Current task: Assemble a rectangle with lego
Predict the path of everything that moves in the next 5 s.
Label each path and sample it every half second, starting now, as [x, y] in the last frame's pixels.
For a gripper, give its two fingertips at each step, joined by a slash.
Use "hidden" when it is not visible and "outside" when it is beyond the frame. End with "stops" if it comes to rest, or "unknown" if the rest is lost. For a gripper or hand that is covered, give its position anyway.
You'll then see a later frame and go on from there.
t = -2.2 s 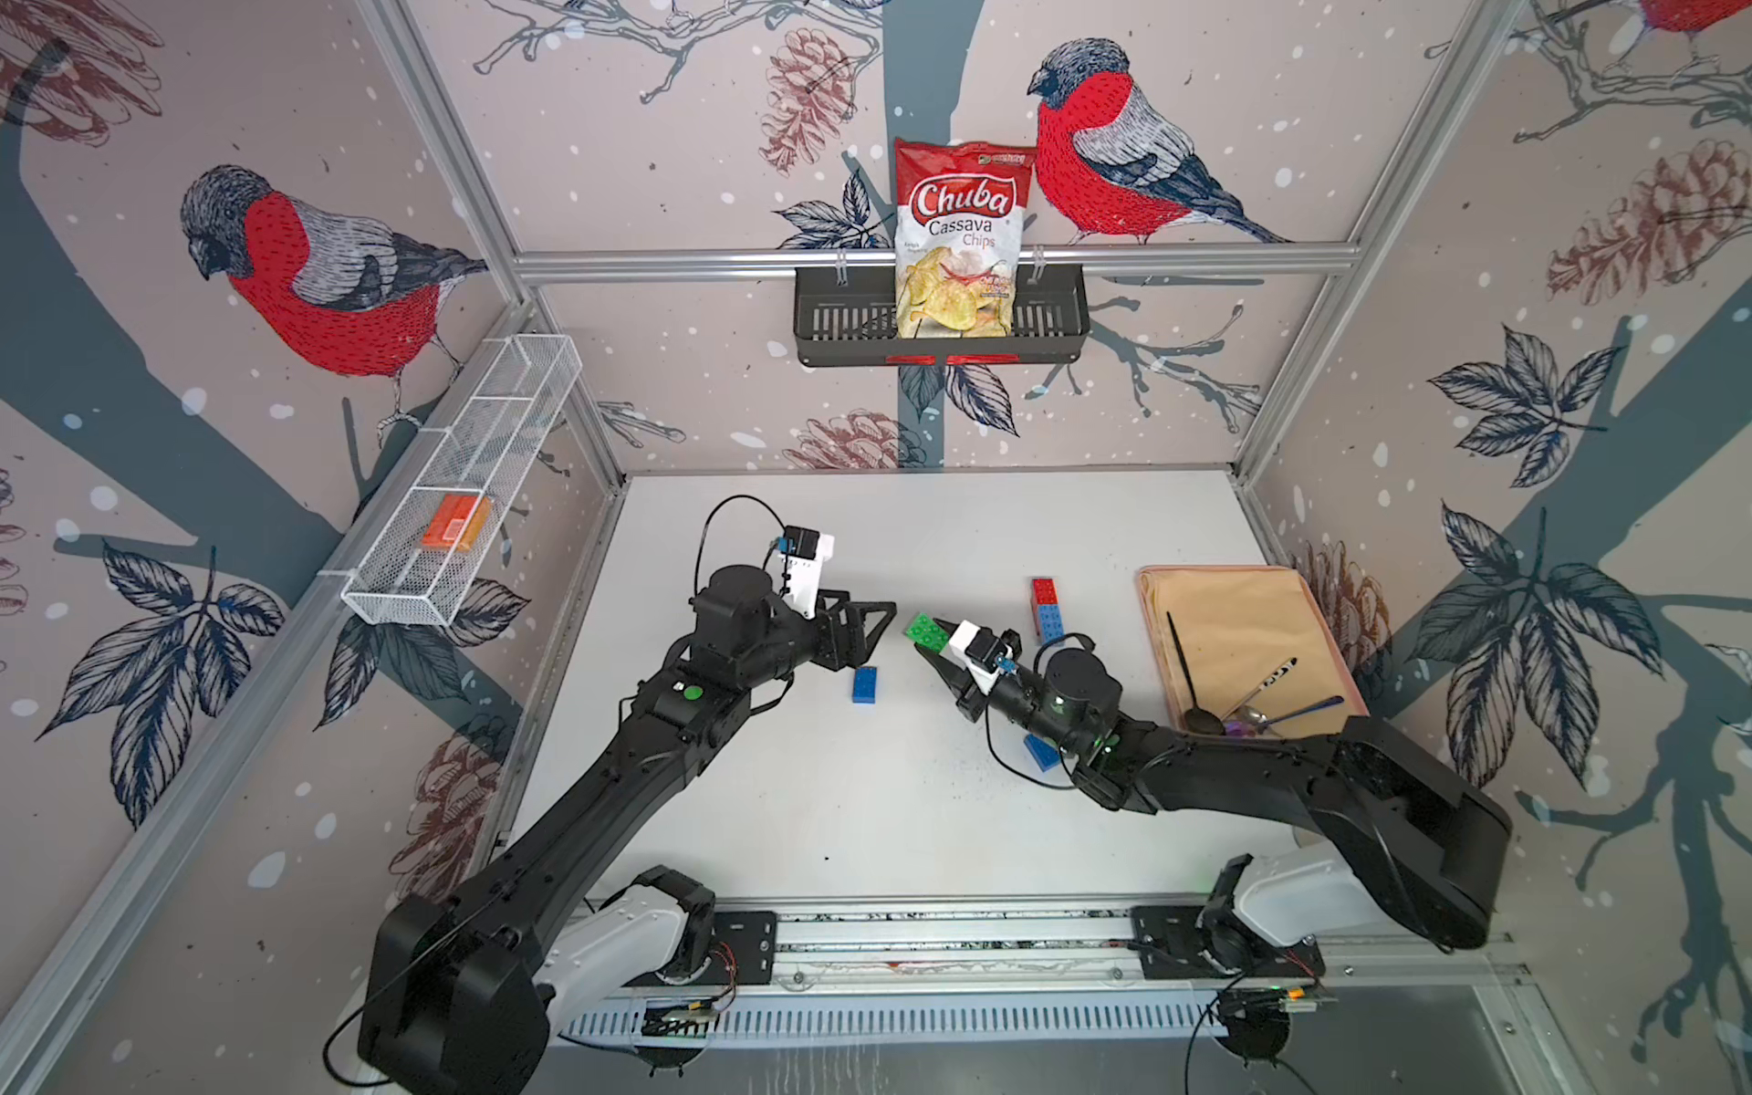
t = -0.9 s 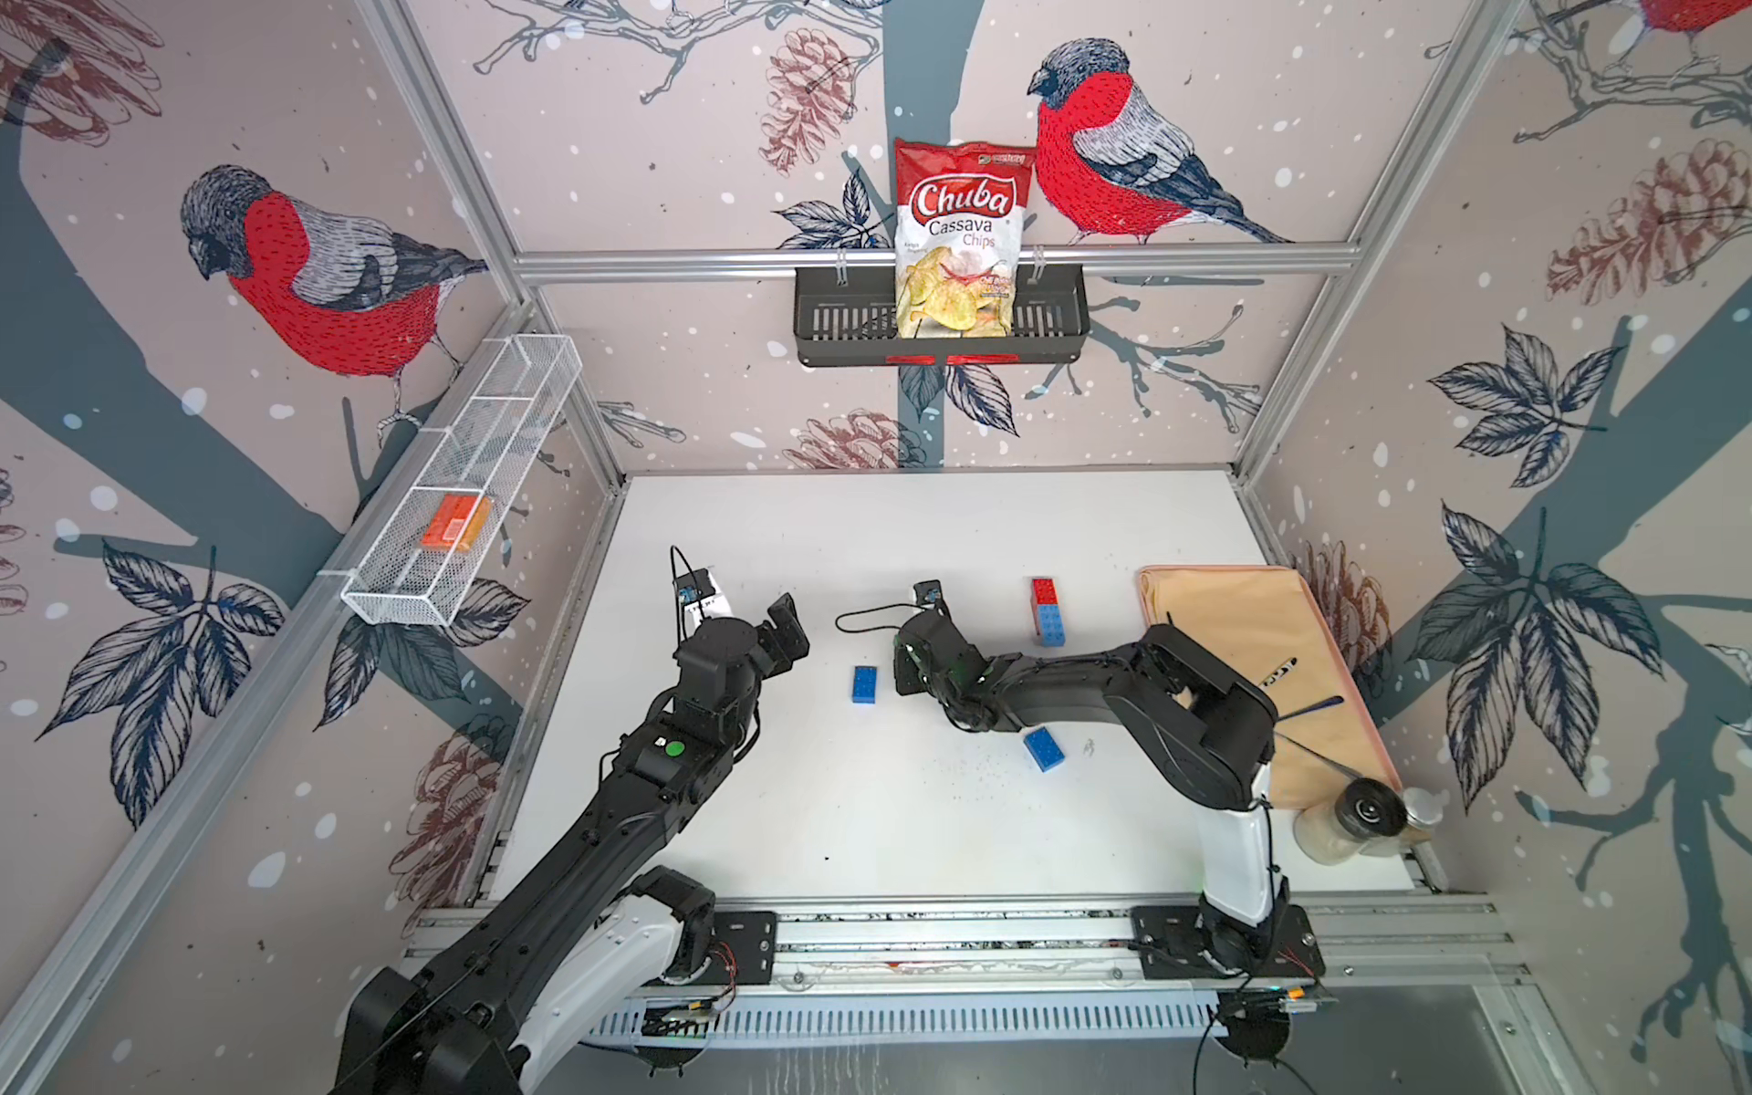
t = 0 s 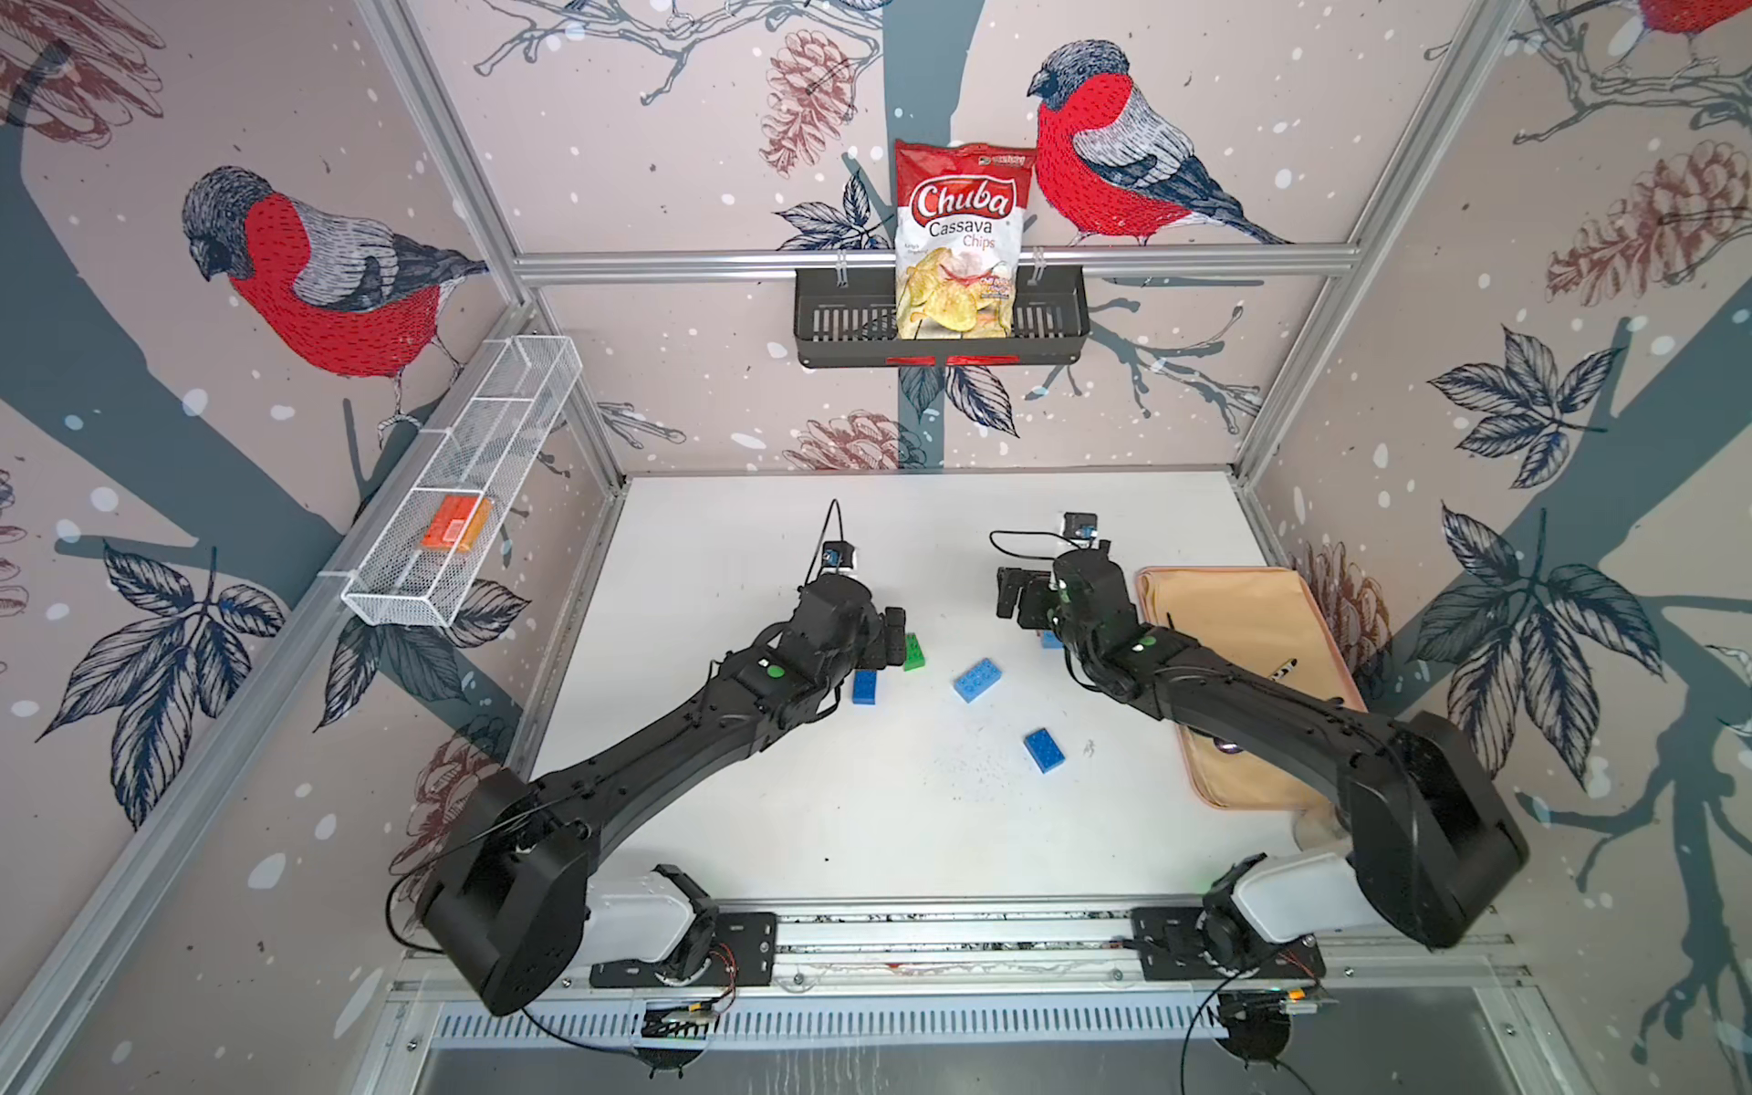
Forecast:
long light blue lego brick: [977, 679] [977, 679] hidden hidden hidden hidden [947, 654] stops
robot's left gripper: [839, 613]/[902, 615] [960, 633]/[1009, 665] [974, 672]/[999, 694] [956, 671]/[970, 679] [941, 660]/[961, 660] [931, 668]/[963, 666] [913, 612]/[967, 613] [877, 629]/[937, 655] [853, 628]/[917, 652] stops
robot's right gripper: [1001, 571]/[1064, 575] [1147, 589]/[1206, 619] [1135, 594]/[1191, 623] [1130, 591]/[1185, 619] [1128, 591]/[1181, 618] [1113, 586]/[1171, 613] [1080, 595]/[1132, 625] [1069, 666]/[1114, 718] [1042, 719]/[1080, 773] [1023, 727]/[1054, 771] [1028, 737]/[1054, 774]

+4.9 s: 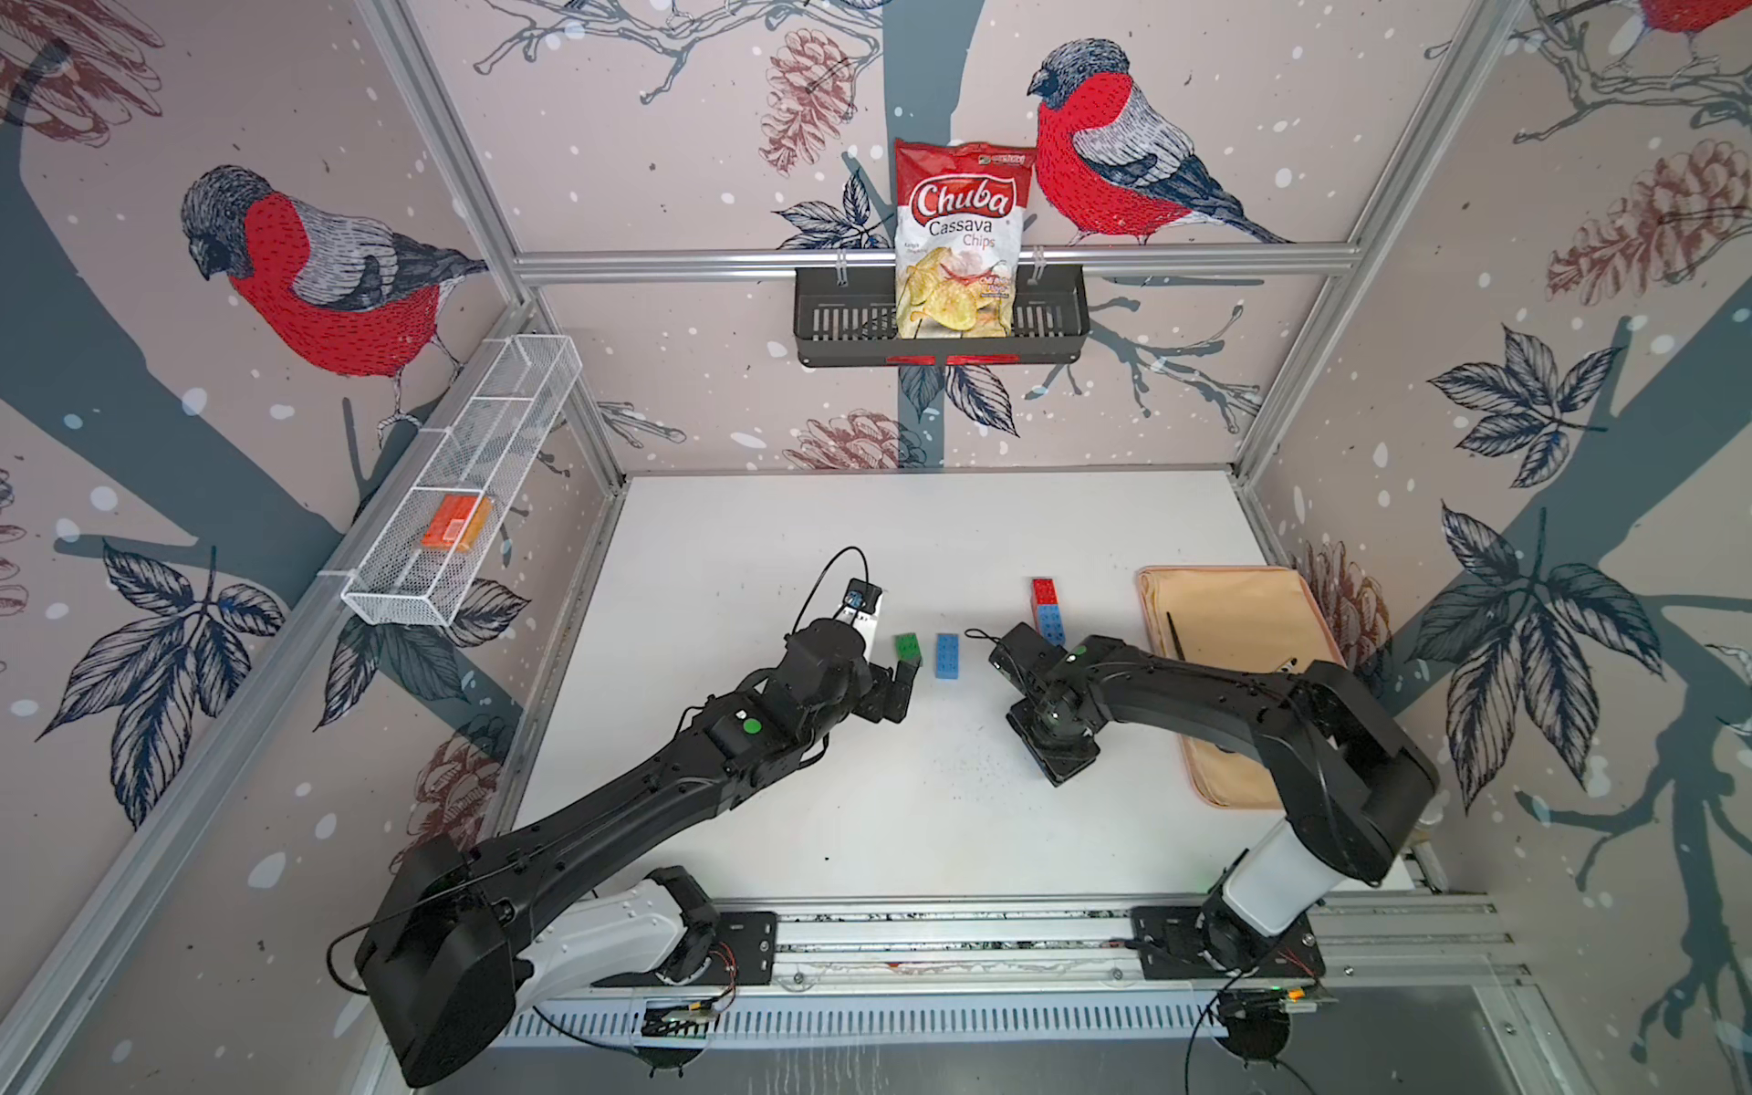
robot's left gripper: [851, 636]/[916, 661] [843, 626]/[909, 647] [801, 629]/[865, 634] stops
robot's right gripper: [1028, 737]/[1054, 774] [1018, 711]/[1042, 737] [979, 642]/[1012, 648] [944, 627]/[975, 627] [937, 635]/[968, 635] [935, 634]/[965, 635] [937, 636]/[967, 637] [937, 635]/[967, 636] [937, 637]/[967, 637] [943, 650]/[983, 649] [931, 620]/[982, 618]

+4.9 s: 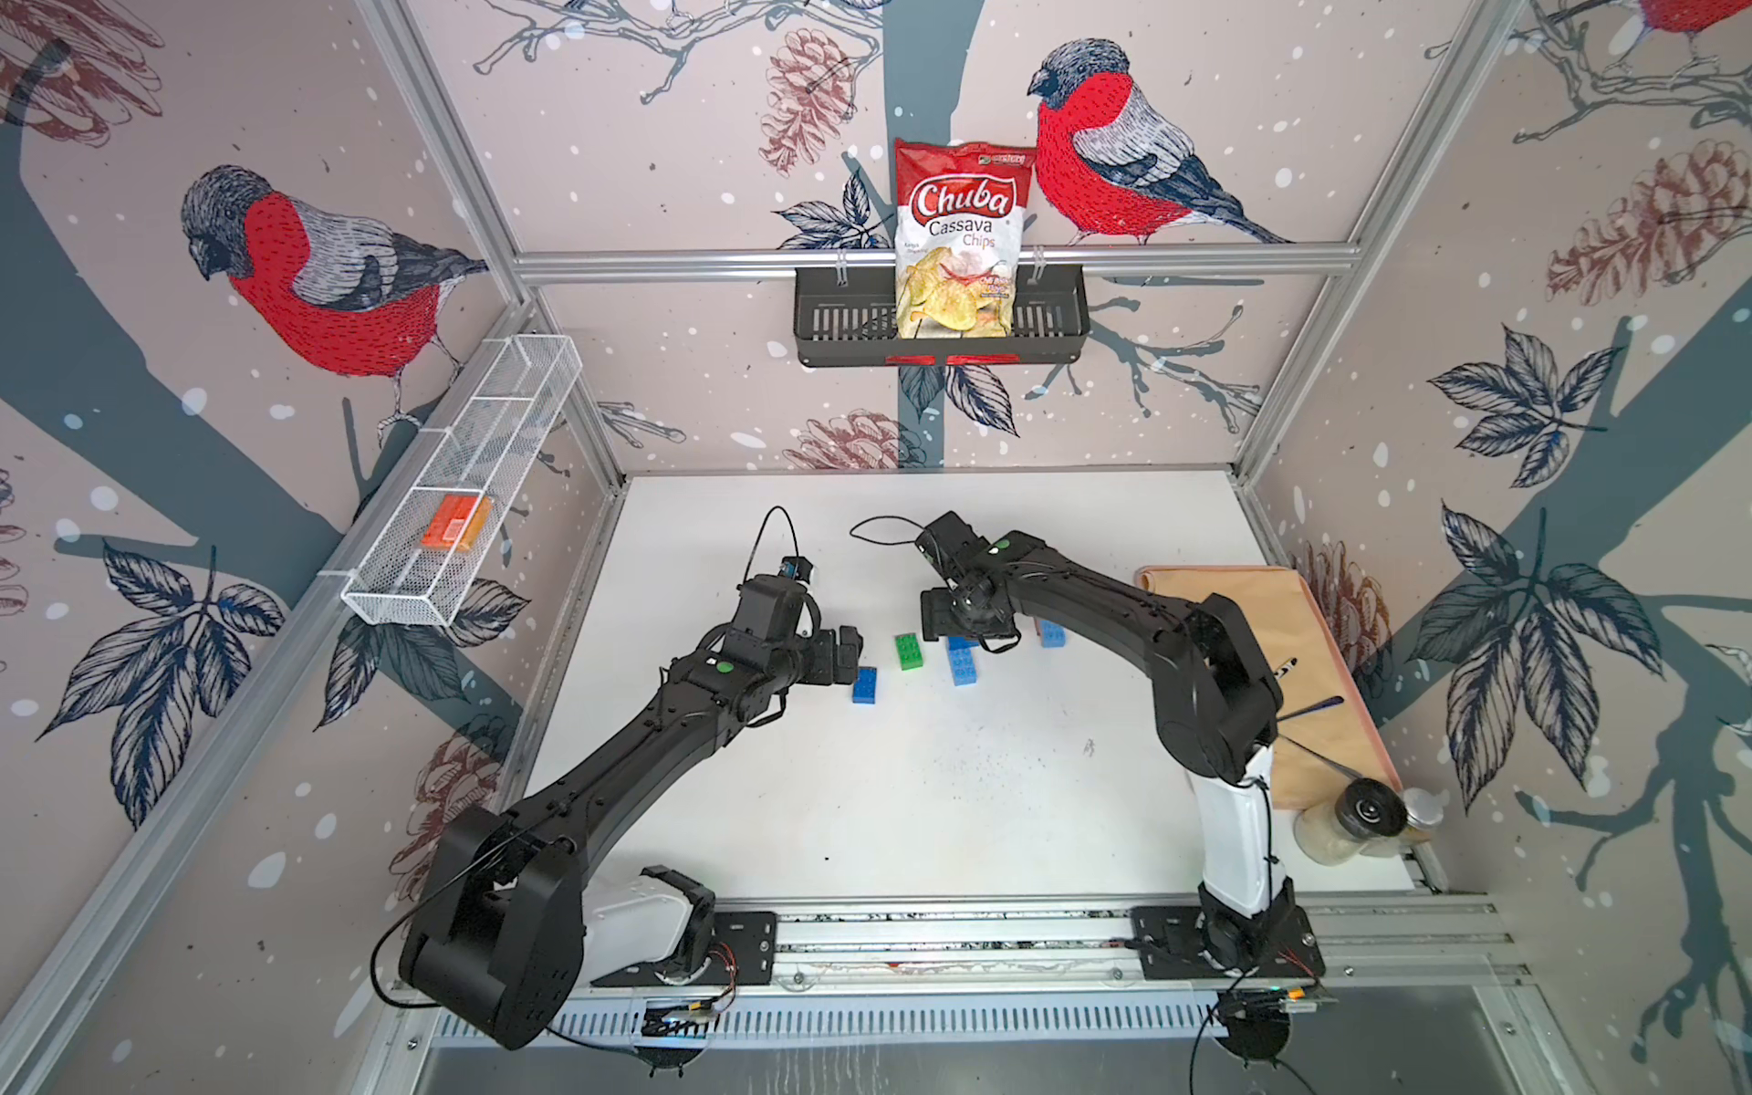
green lego brick: [906, 652] [906, 652] [906, 652] hidden hidden hidden hidden hidden hidden [1002, 734] [1002, 734]
robot's left gripper: [796, 639]/[859, 643] [861, 627]/[916, 653] [905, 606]/[947, 637] [901, 628]/[926, 675] [891, 626]/[912, 671] [899, 641]/[912, 664] [951, 686]/[975, 707] [990, 729]/[1022, 735] [973, 726]/[1029, 734] [857, 609]/[905, 610] [789, 634]/[835, 633]
robot's right gripper: [931, 629]/[982, 627] [994, 584]/[1045, 588] [1036, 606]/[1084, 613] [1031, 610]/[1076, 617] [1027, 613]/[1071, 621] [1025, 612]/[1069, 621] [1050, 602]/[1093, 617] [1076, 616]/[1120, 636] [1082, 615]/[1130, 638] [1025, 660]/[1075, 677] [974, 725]/[1024, 729]

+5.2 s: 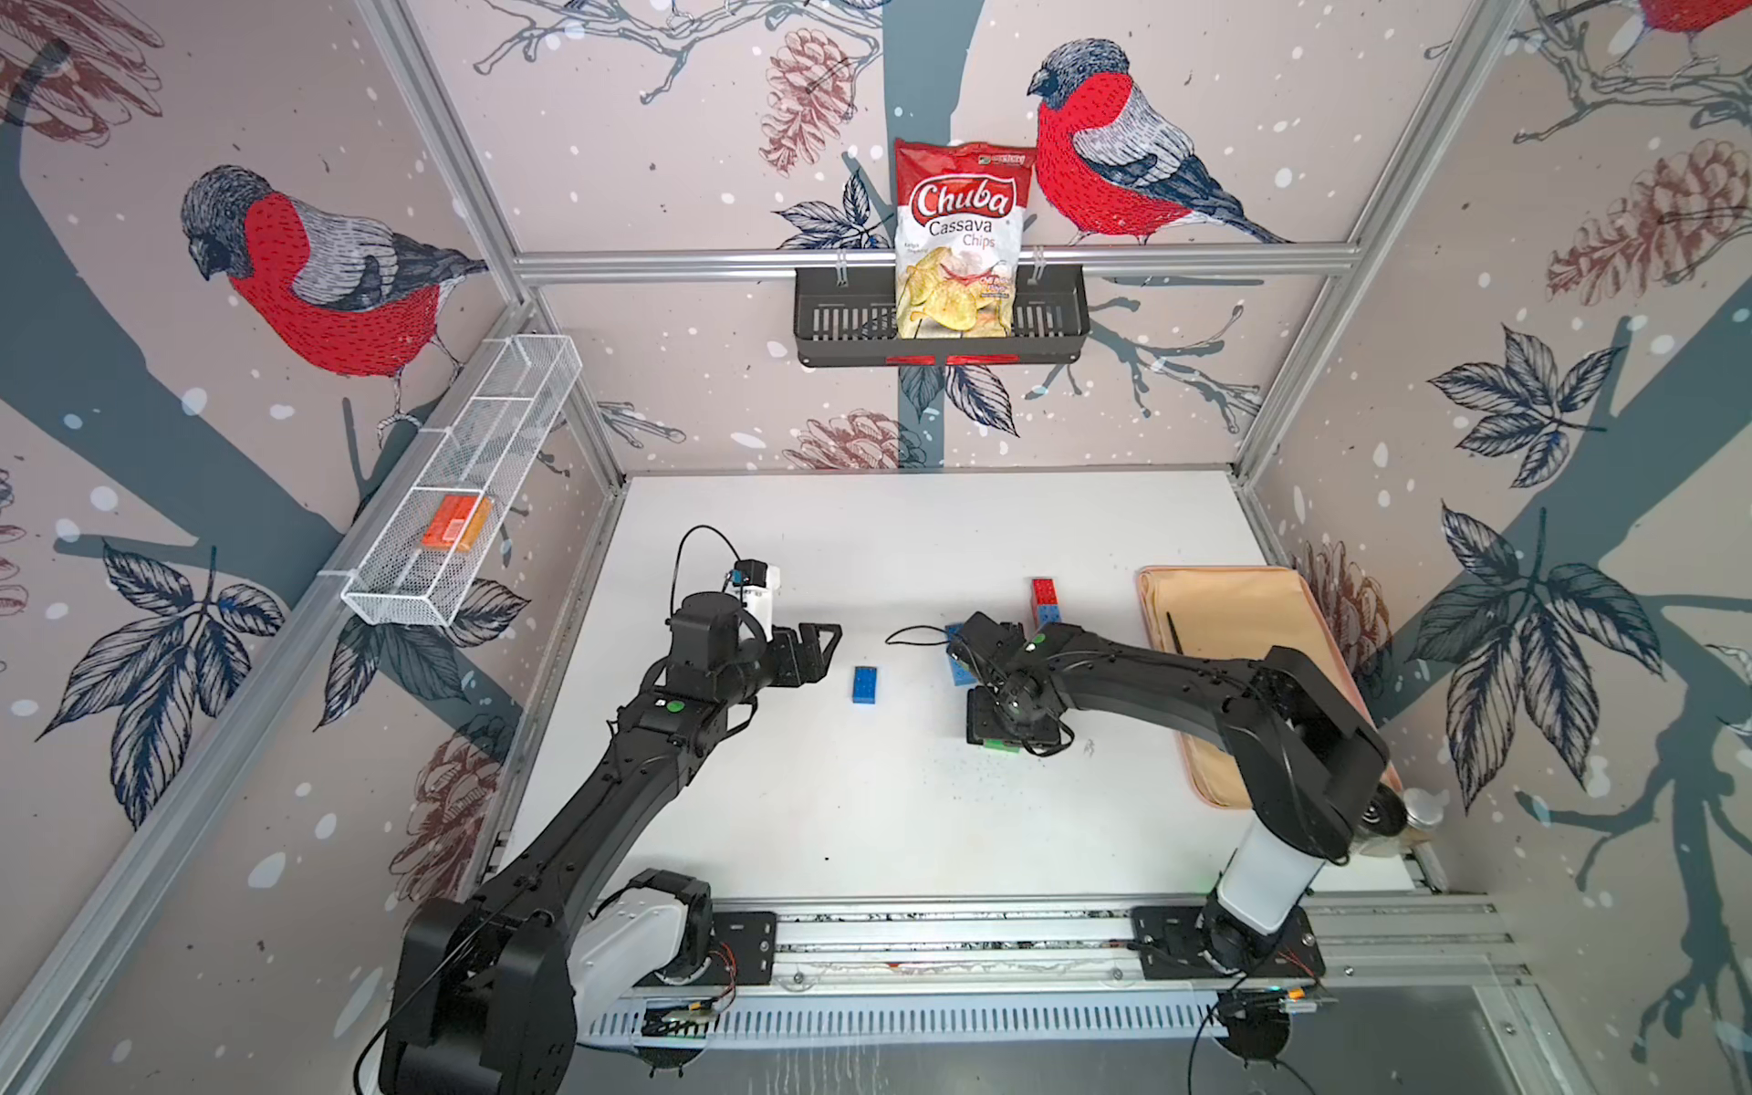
green lego brick: [1002, 734] [1002, 734] hidden [975, 654] [972, 654] [969, 652] [963, 652] [961, 652] [961, 652] hidden [964, 649]
robot's right gripper: [978, 735]/[1027, 738] [981, 729]/[1015, 732] [972, 676]/[1005, 676] [959, 657]/[989, 651] [955, 654]/[985, 648] [951, 654]/[981, 648] [946, 655]/[975, 649] [946, 657]/[976, 650] [950, 663]/[979, 656] [943, 663]/[980, 655] [942, 623]/[993, 613]

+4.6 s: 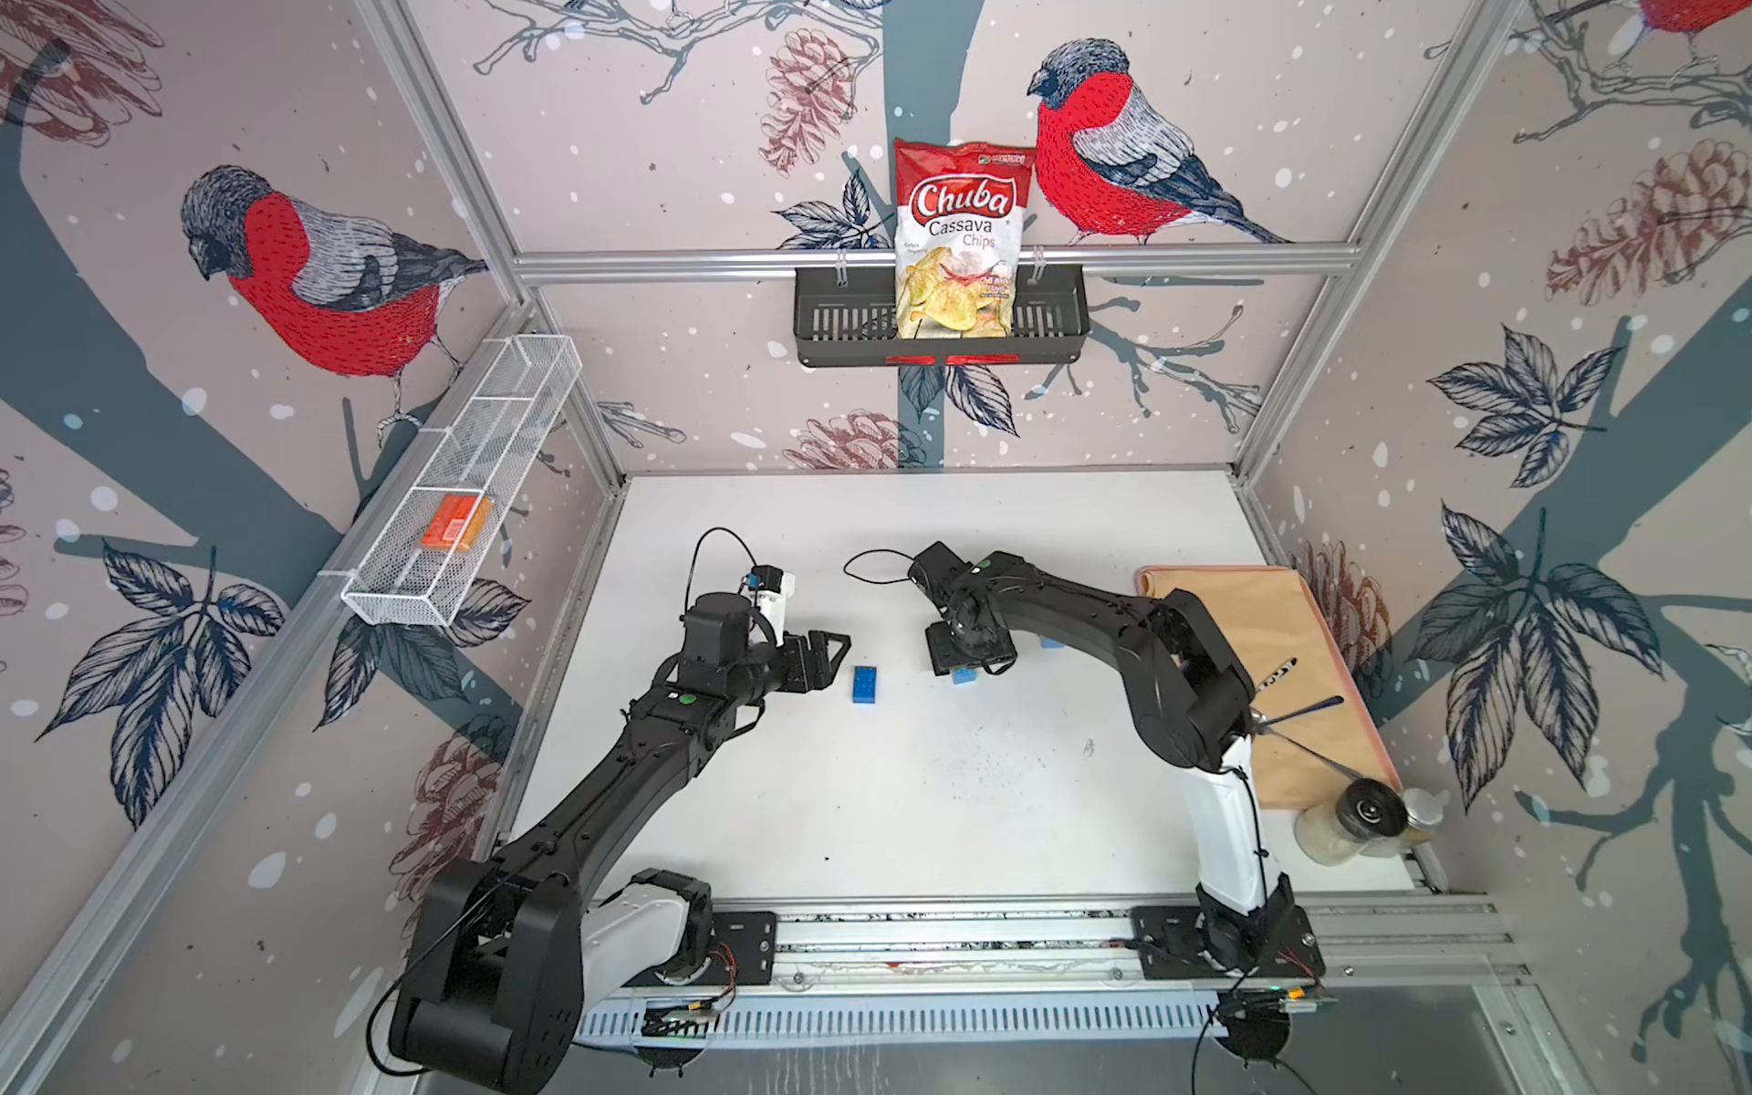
dark blue lego brick: [862, 684] [862, 684] [862, 684] hidden hidden hidden hidden [969, 747] hidden hidden hidden
robot's left gripper: [805, 641]/[848, 642] [787, 647]/[842, 641] [822, 688]/[874, 677] [853, 680]/[879, 677] [942, 697]/[959, 708] [972, 726]/[991, 757] [877, 649]/[924, 676] [791, 637]/[841, 635] stops
robot's right gripper: [943, 665]/[986, 656] [948, 611]/[999, 602] [1006, 610]/[1059, 610] [1025, 609]/[1076, 612] [1065, 592]/[1118, 603] [1129, 591]/[1182, 618] [1031, 633]/[1082, 637] [954, 757]/[996, 729] [951, 764]/[988, 736] [966, 733]/[993, 715] [965, 664]/[994, 654]

